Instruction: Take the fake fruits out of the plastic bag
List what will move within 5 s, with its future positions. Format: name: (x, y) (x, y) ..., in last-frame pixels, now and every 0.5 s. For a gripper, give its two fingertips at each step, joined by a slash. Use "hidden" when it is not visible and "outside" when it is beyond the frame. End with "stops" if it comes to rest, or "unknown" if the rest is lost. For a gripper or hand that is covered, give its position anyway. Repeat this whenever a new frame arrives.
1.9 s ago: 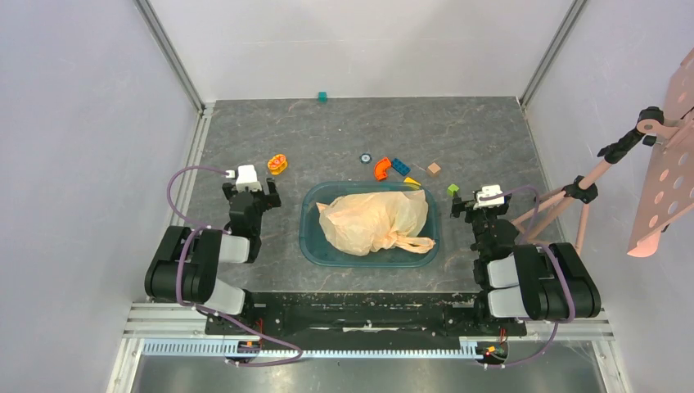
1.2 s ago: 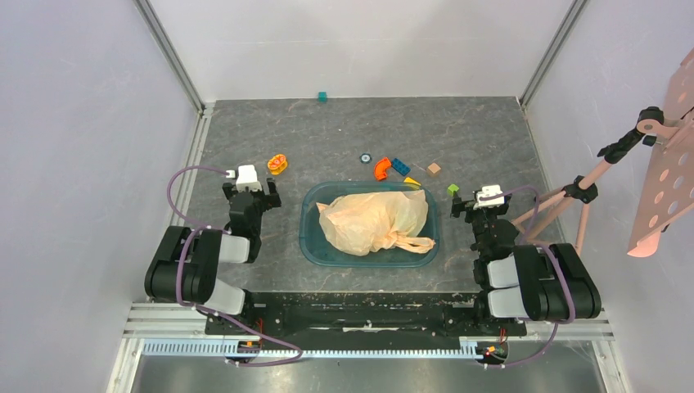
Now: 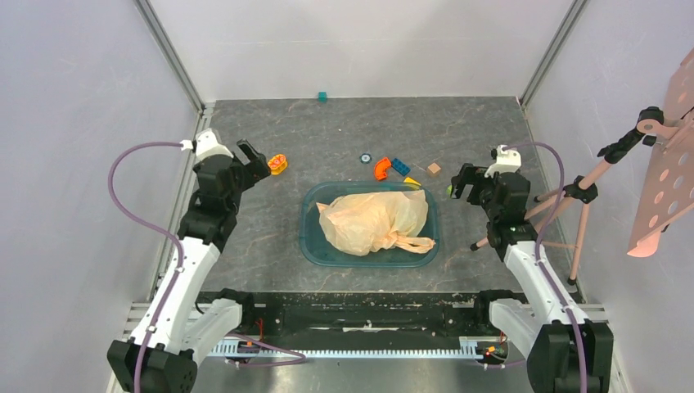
peach plastic bag with banana print: (373, 223) (373, 223) (373, 223) (371, 222) (370, 221) (370, 221) (370, 221) (370, 220) (370, 216) (367, 195) (361, 205)
robot's left gripper: (234, 171)/(262, 156) (240, 187)/(271, 180) (242, 195)/(273, 188) (244, 195)/(275, 189) (244, 196)/(275, 190) (244, 196)/(275, 190) (244, 196)/(275, 190) (246, 196)/(276, 190) (243, 198)/(274, 192) (262, 181)/(290, 183) (281, 175)/(304, 187)
robot's right gripper: (453, 178)/(483, 180) (425, 212)/(448, 206) (425, 239)/(440, 236) (425, 247)/(436, 244) (426, 243)/(436, 241) (424, 241)/(433, 239) (420, 238)/(429, 237) (423, 242)/(426, 241) (418, 216)/(418, 216) (394, 167)/(394, 167) (368, 155)/(368, 155)

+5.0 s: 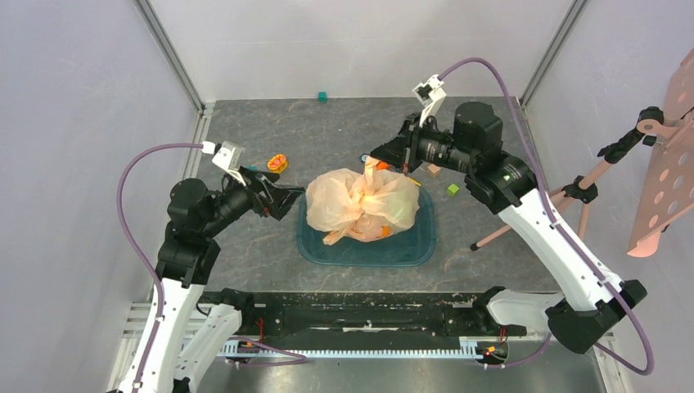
peach plastic bag with banana print: (362, 204) (354, 209) stops
robot's left gripper: (280, 174)/(303, 186) (278, 174)/(303, 184) (270, 180)/(297, 182) (291, 180)/(318, 187) (308, 198)/(334, 195) (304, 202)/(329, 191) (321, 213)/(347, 200) (329, 215)/(356, 202) (331, 214)/(359, 200) (330, 208)/(352, 197) (342, 205)/(344, 204)
robot's right gripper: (372, 151)/(372, 151) (373, 152)/(373, 152) (387, 146)/(419, 134) (388, 226)/(403, 201) (371, 233)/(379, 208) (372, 226)/(381, 201) (375, 227)/(382, 203) (375, 227)/(382, 204) (373, 227)/(378, 205) (367, 217)/(368, 211) (367, 216)/(367, 216)

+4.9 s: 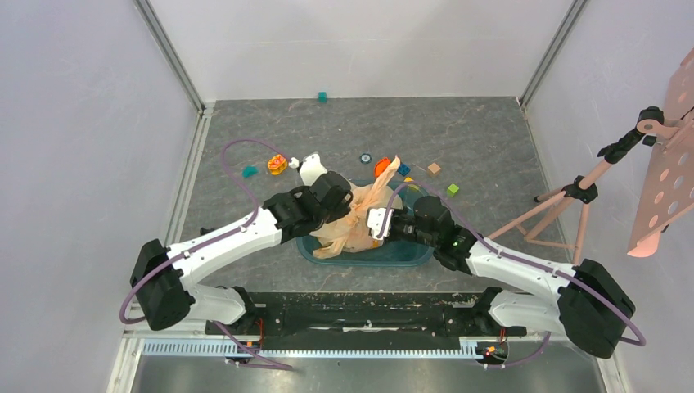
peach plastic bag with banana print: (352, 214) (355, 212) (358, 214) (360, 219) (361, 222) (363, 224) stops
robot's left gripper: (341, 205)/(346, 203) (321, 196)/(321, 196) (297, 201)/(297, 201) (296, 199)/(315, 193) (345, 183)/(367, 202) (355, 199)/(370, 222) (354, 212)/(356, 215) (332, 195)/(332, 195) (319, 199)/(319, 199) (331, 203)/(331, 203) (333, 205)/(333, 205)
robot's right gripper: (367, 217)/(367, 217) (392, 198)/(392, 198) (421, 192)/(421, 192) (423, 193)/(423, 193) (415, 199)/(415, 199) (413, 201)/(413, 201) (413, 201)/(413, 201) (423, 196)/(423, 196) (423, 194)/(432, 191) (380, 175)/(398, 154) (359, 209)/(367, 185)

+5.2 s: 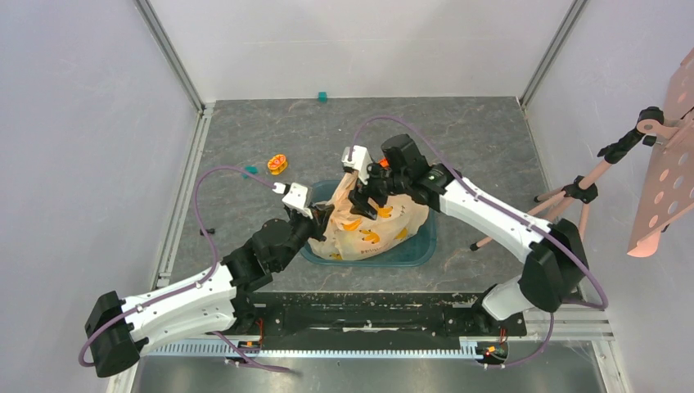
peach plastic bag with banana print: (367, 225) (366, 224) (365, 220) (376, 215) (375, 214) (375, 215) (375, 215) (374, 214) (370, 209) (364, 186) (356, 192)
robot's left gripper: (333, 205)/(333, 205) (330, 205)/(330, 205) (325, 203)/(325, 203) (326, 201)/(329, 202) (319, 195)/(347, 202) (340, 191)/(340, 191) (339, 193)/(339, 193) (340, 194)/(340, 194) (330, 187)/(330, 187) (310, 139)/(310, 139) (297, 135)/(297, 135)
robot's right gripper: (351, 211)/(358, 186) (352, 204)/(354, 198) (366, 181)/(366, 181) (406, 191)/(406, 191) (395, 192)/(395, 192) (393, 196)/(395, 195) (384, 183)/(408, 174) (366, 169)/(392, 160) (380, 168)/(380, 168) (412, 110)/(412, 110) (423, 113)/(423, 113)

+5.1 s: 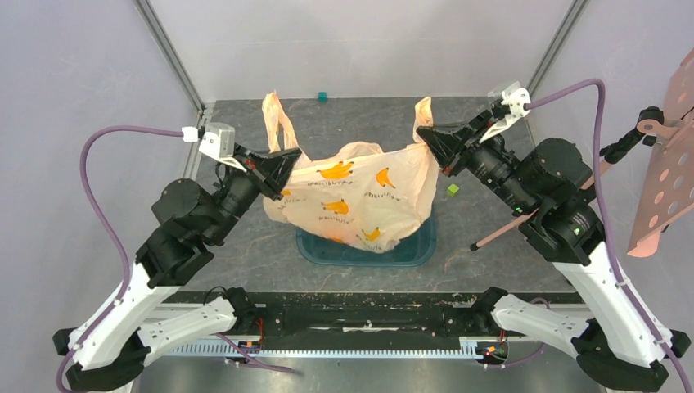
peach plastic bag with banana print: (354, 195) (350, 232) (352, 250) (353, 254) (350, 261) (350, 265) (358, 266) (371, 247) (377, 230) (387, 229) (390, 240)
teal translucent tray: (367, 224) (367, 224) (367, 224) (367, 224) (367, 224) (366, 223) (364, 220) (359, 209) (360, 191) (386, 184) (406, 192)
orange curved piece: hidden (382, 168) (382, 168) (382, 168) (382, 168) (382, 168) hidden (382, 168) hidden (384, 150) (384, 149)
small lime green cube: (452, 189) hidden hidden hidden (452, 189) (452, 189) (452, 189) hidden (452, 189) (457, 189) (467, 190)
robot's left gripper: (299, 147)/(299, 147) (309, 195)/(309, 195) (327, 210)/(327, 210) (339, 215)/(339, 215) (338, 228)/(338, 228) (339, 258)/(339, 258) (351, 259)/(351, 259) (362, 228)/(362, 228) (353, 224)/(353, 224) (365, 218)/(365, 218) (359, 248)/(359, 248)
robot's right gripper: (422, 123)/(422, 123) (411, 158)/(411, 158) (400, 165)/(400, 165) (397, 189)/(397, 189) (389, 213)/(389, 213) (379, 208)/(379, 208) (376, 200)/(376, 200) (384, 180)/(384, 180) (381, 161)/(381, 161) (436, 167)/(436, 167) (453, 208)/(453, 208)

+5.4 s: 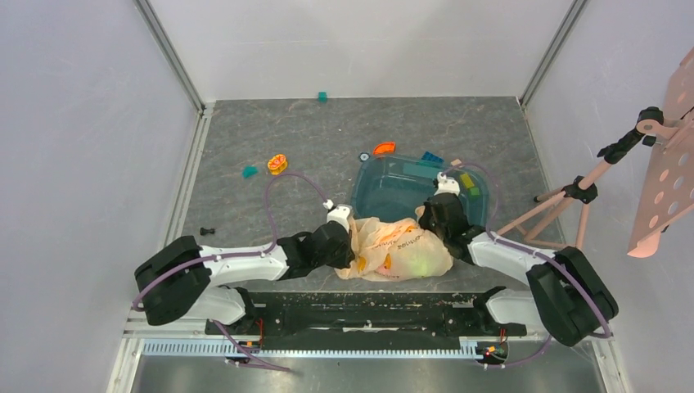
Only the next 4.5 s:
peach plastic bag with banana print: (393, 249) (394, 228) (384, 196) (384, 186) (378, 199) (371, 210) (362, 217) (358, 220) (359, 210) (363, 213)
teal translucent tray: (421, 198) (429, 189) (431, 177) (430, 165) (434, 163) stops
orange curved piece: (384, 149) (383, 149) hidden (383, 135) stops
blue toy brick: (432, 158) hidden hidden hidden hidden (454, 142) stops
small lime green cube: (474, 191) (469, 182) hidden hidden (481, 178) (479, 178) hidden hidden hidden hidden
robot's left gripper: (353, 255)/(353, 255) (368, 224)/(368, 224) (378, 173)/(378, 173) (378, 155)/(378, 155) (345, 151)/(345, 151) (327, 193)/(328, 193) (318, 193)/(336, 203) (304, 199)/(326, 202) (325, 185)/(325, 185) (335, 191)/(335, 191)
robot's right gripper: (421, 220)/(421, 220) (396, 198)/(396, 198) (390, 167)/(390, 167) (389, 146)/(389, 146) (404, 146)/(404, 146) (409, 191)/(423, 185) (400, 190)/(416, 173) (384, 205)/(394, 194) (375, 211)/(377, 207) (361, 201)/(361, 201)

